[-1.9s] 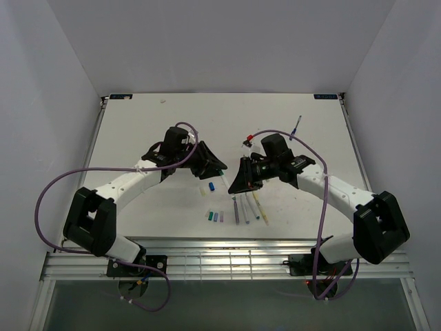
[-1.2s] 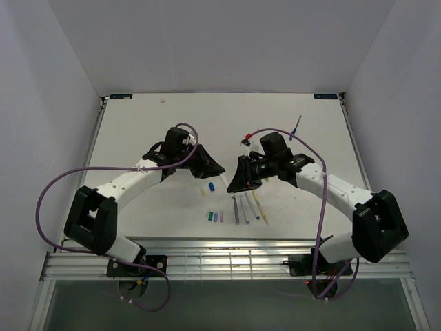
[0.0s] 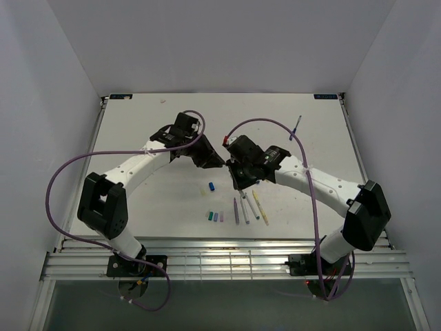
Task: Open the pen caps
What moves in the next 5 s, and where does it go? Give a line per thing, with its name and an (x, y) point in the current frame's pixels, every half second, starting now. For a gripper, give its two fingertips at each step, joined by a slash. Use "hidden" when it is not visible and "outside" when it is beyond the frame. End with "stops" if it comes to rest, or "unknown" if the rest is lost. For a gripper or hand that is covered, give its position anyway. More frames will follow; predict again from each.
white marker with green end: (236, 183) (253, 167) (268, 163) (270, 164) (269, 167) (270, 171) stops
robot's left gripper: (222, 165)/(224, 163) (208, 172)/(210, 171) (193, 192)/(195, 191) (192, 193)/(193, 192) (191, 194)/(195, 193) (190, 195)/(198, 192) (190, 187)/(199, 183) (191, 180)/(200, 176) (193, 181)/(202, 178) (196, 181)/(205, 177) (197, 180)/(206, 177)
robot's right gripper: (236, 186)/(238, 185) (250, 173)/(251, 172) (266, 164)/(267, 164) (268, 165)/(270, 165) (268, 170)/(269, 170) (266, 171)/(270, 171) (270, 159)/(276, 160) (285, 131)/(294, 134) (291, 124)/(299, 127) (293, 127)/(300, 129) (298, 130)/(299, 130)

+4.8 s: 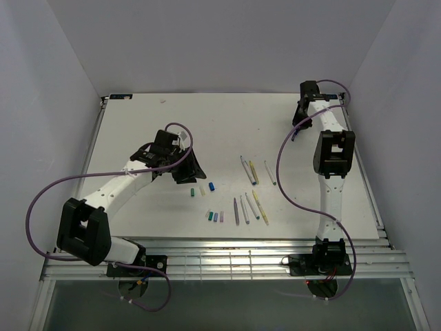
thin blue pen: (298, 128) (293, 128) (278, 133) (259, 140) (240, 148) (240, 148) (238, 149) (235, 152) (231, 158) (227, 163) (226, 159)
clear cap with blue tip: (294, 138) (289, 138) (276, 144) (259, 153) (242, 161) (240, 163) (237, 165) (232, 168) (228, 173) (223, 178) (223, 175)
robot's left gripper: (197, 180)/(205, 177) (201, 172)/(209, 169) (218, 159)/(225, 155) (236, 169)/(244, 165) (240, 174)/(248, 170) (244, 172)/(246, 171) (241, 174)/(242, 173) (235, 178)/(236, 178) (224, 193)/(225, 193) (224, 189)/(225, 189) (226, 184)/(227, 183)
robot's right gripper: (297, 129)/(300, 130) (295, 129)/(295, 129) (261, 128)/(262, 129) (242, 149)/(242, 150) (240, 150)/(240, 150) (239, 151)/(239, 151) (237, 153)/(242, 154) (236, 155)/(242, 156) (244, 172)/(257, 165) (227, 166)/(236, 168) (219, 164)/(223, 166)

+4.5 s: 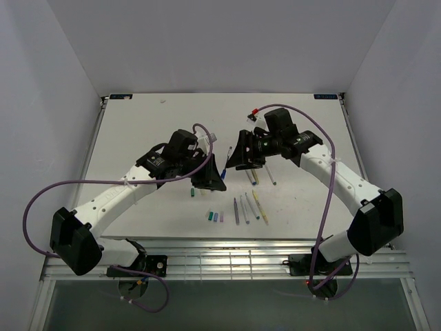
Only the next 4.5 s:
thin blue pen: (227, 163) (226, 159) (224, 156) (220, 149) (245, 122) (283, 152) (290, 166) (287, 171) (282, 173) (280, 176)
clear cap with blue tip: (223, 179) (223, 175) (221, 173) (217, 166) hidden hidden hidden hidden (187, 197) (188, 197)
robot's left gripper: (225, 188)/(226, 188) (226, 183)/(227, 183) (226, 181)/(227, 181) (227, 175)/(227, 175) (200, 183)/(201, 182) (179, 204)/(180, 203) (184, 200)/(185, 200) (186, 199)/(189, 198) (184, 202)/(191, 198) (181, 199)/(190, 195)
robot's right gripper: (226, 165)/(235, 168) (219, 164)/(222, 166) (217, 161)/(217, 161) (212, 153)/(212, 154) (238, 123)/(239, 123) (284, 158)/(285, 159) (288, 168)/(289, 168) (283, 173)/(284, 173) (278, 176)/(281, 176) (276, 174)/(284, 175)

